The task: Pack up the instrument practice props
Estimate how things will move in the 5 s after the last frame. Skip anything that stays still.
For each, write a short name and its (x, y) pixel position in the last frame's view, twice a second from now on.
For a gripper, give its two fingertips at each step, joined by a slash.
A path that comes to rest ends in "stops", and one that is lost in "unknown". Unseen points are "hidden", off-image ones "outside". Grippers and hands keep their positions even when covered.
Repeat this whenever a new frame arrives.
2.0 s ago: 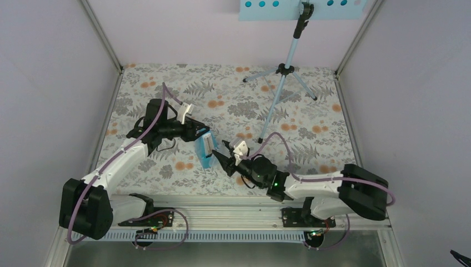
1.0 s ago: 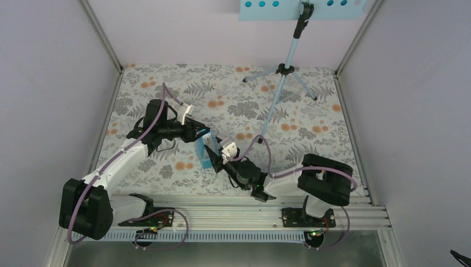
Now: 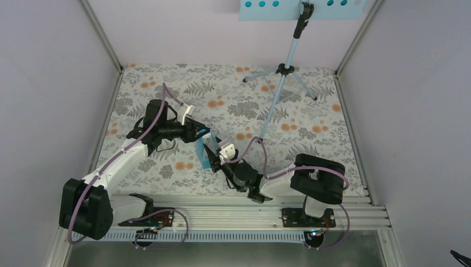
blue metronome: (207, 150) (207, 150) (207, 150) (206, 150) (208, 150) (209, 150) (210, 150) (211, 151) (217, 153) (228, 155) (230, 156)
robot's left gripper: (205, 127)/(209, 130) (205, 127)/(209, 130) (205, 128)/(209, 131) (205, 127)/(209, 131) (190, 118)/(204, 128) (200, 126)/(213, 142) (202, 132)/(211, 143) (203, 133)/(211, 141) (204, 134)/(214, 139) (217, 136)/(238, 144) (222, 131)/(242, 142)
robot's right gripper: (205, 144)/(215, 138) (204, 144)/(213, 138) (202, 142)/(212, 137) (200, 149)/(217, 139) (211, 152)/(231, 136) (245, 136)/(266, 126) (249, 142)/(268, 133) (252, 140)/(272, 132) (255, 140)/(275, 133) (261, 140)/(281, 134) (262, 141)/(283, 136)

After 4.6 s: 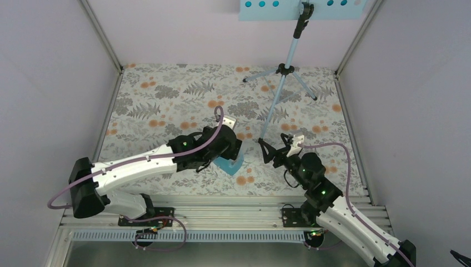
blue metronome: (230, 156) (230, 156) (230, 155) (230, 153) (229, 152) (228, 152) (228, 152) (228, 152) (229, 148) stops
robot's left gripper: (218, 133)/(240, 142) (224, 133)/(241, 143) (226, 136)/(237, 142) (225, 133)/(235, 137) (222, 132)/(244, 140) (210, 107)/(231, 119) (219, 117)/(233, 136) (226, 114)/(238, 135) (222, 115)/(235, 136) (225, 116)/(238, 136) (234, 123)/(242, 138)
robot's right gripper: (261, 141)/(281, 135) (263, 141)/(283, 136) (265, 142)/(285, 137) (264, 142)/(284, 138) (252, 157)/(267, 150) (235, 175)/(249, 166) (238, 160)/(257, 155) (240, 157)/(256, 150) (235, 162)/(254, 155) (242, 153)/(259, 146) (239, 161)/(255, 152)

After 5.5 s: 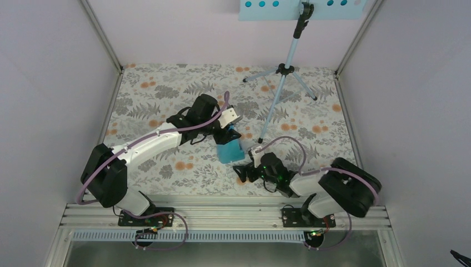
blue metronome: (230, 146) (229, 146) (229, 146) (230, 146) (230, 145) (231, 145) (232, 145) (230, 144) (221, 142) (220, 142) (216, 138)
robot's left gripper: (236, 126)/(240, 136) (235, 125)/(239, 134) (237, 126)/(241, 135) (238, 127)/(242, 136) (237, 125)/(241, 134) (234, 125)/(242, 142) (190, 89)/(208, 107) (176, 87)/(199, 100) (175, 87)/(198, 99) stops
robot's right gripper: (234, 167)/(250, 157) (227, 162)/(245, 151) (230, 163)/(248, 152) (231, 162)/(249, 151) (236, 159)/(245, 153) (235, 158)/(252, 148) (255, 143)/(276, 140) (247, 150)/(258, 149) (217, 165)/(226, 159) (229, 160)/(241, 152) (223, 154)/(231, 148)

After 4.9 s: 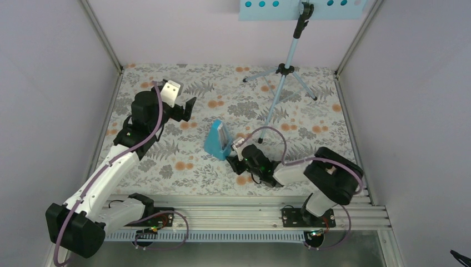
blue metronome: (219, 142) (205, 125) (197, 103) stops
light blue tripod music stand: (293, 50) (293, 50) (293, 50) (293, 50) (293, 50) (293, 50) (293, 51) (290, 56) (281, 64) stops
robot's left gripper: (172, 87)/(195, 98) (171, 86)/(195, 98) (169, 86)/(193, 97) (158, 87)/(185, 95) (156, 86)/(183, 94) (159, 87)/(186, 95) (161, 88)/(188, 96) stops
robot's right gripper: (226, 158)/(235, 151) (208, 142)/(218, 136) (198, 119)/(209, 116) (204, 121)/(222, 114) (281, 80)/(303, 84) (283, 55)/(303, 51) (288, 44)/(296, 41) (286, 51)/(288, 50) (276, 65)/(278, 63) (274, 88)/(293, 76) (268, 109)/(282, 108)

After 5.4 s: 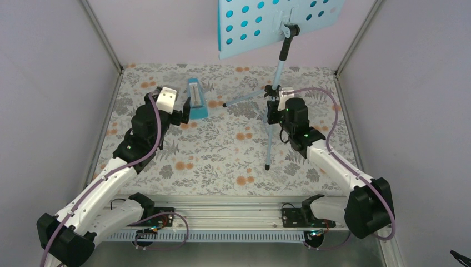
light blue tripod music stand: (278, 66) (257, 69) (243, 75) (239, 78) (242, 79) (244, 79) (254, 75) (268, 71) stops
blue sheet music: (274, 21) (248, 29) (231, 42) (225, 47) (229, 51) (238, 53) (255, 43) (278, 41) (278, 41) stops
robot's left gripper: (163, 90)/(190, 98) (163, 90)/(190, 99) (209, 104)/(223, 122) (232, 119)/(237, 130) (238, 124)/(238, 126) (237, 123)/(239, 125) (243, 115)/(246, 116) (242, 111)/(263, 114) (192, 89)/(217, 93) (165, 78)/(192, 84) (163, 89)/(189, 96)
robot's right gripper: (268, 102)/(275, 101) (259, 104)/(261, 103) (253, 119)/(254, 117) (251, 122)/(252, 121) (251, 123)/(254, 120) (259, 119)/(279, 108) (269, 113)/(291, 112) (272, 113)/(294, 113) (258, 120)/(276, 122) (245, 116)/(265, 118) (251, 115)/(253, 115)

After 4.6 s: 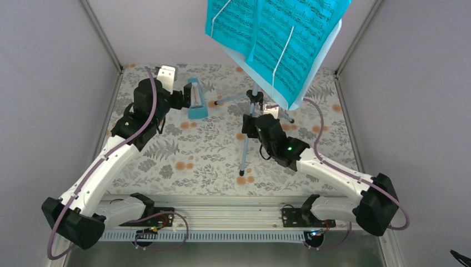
light blue tripod music stand: (268, 71) (271, 70) (272, 71) (253, 74) (260, 73) (263, 70) (261, 66) (264, 65) (271, 64) stops
blue sheet music: (278, 41) (282, 41) (281, 42) (258, 46) (267, 43) (270, 40) (265, 37) (267, 38) (273, 39) (275, 39) (277, 40)
robot's left gripper: (163, 79)/(191, 84) (164, 89)/(190, 97) (203, 101)/(220, 116) (218, 109)/(230, 123) (220, 119)/(227, 128) (227, 109)/(232, 117) (236, 114)/(237, 116) (242, 119)/(244, 121) (233, 118)/(251, 126) (202, 116)/(224, 123) (176, 91)/(192, 104)
robot's right gripper: (244, 116)/(265, 118) (251, 115)/(253, 115) (253, 122)/(255, 121) (247, 128)/(248, 126) (249, 126)/(251, 125) (249, 125)/(251, 124) (254, 120)/(257, 118) (263, 113)/(285, 110) (275, 113)/(297, 116) (265, 120)/(284, 118) (256, 122)/(263, 108)

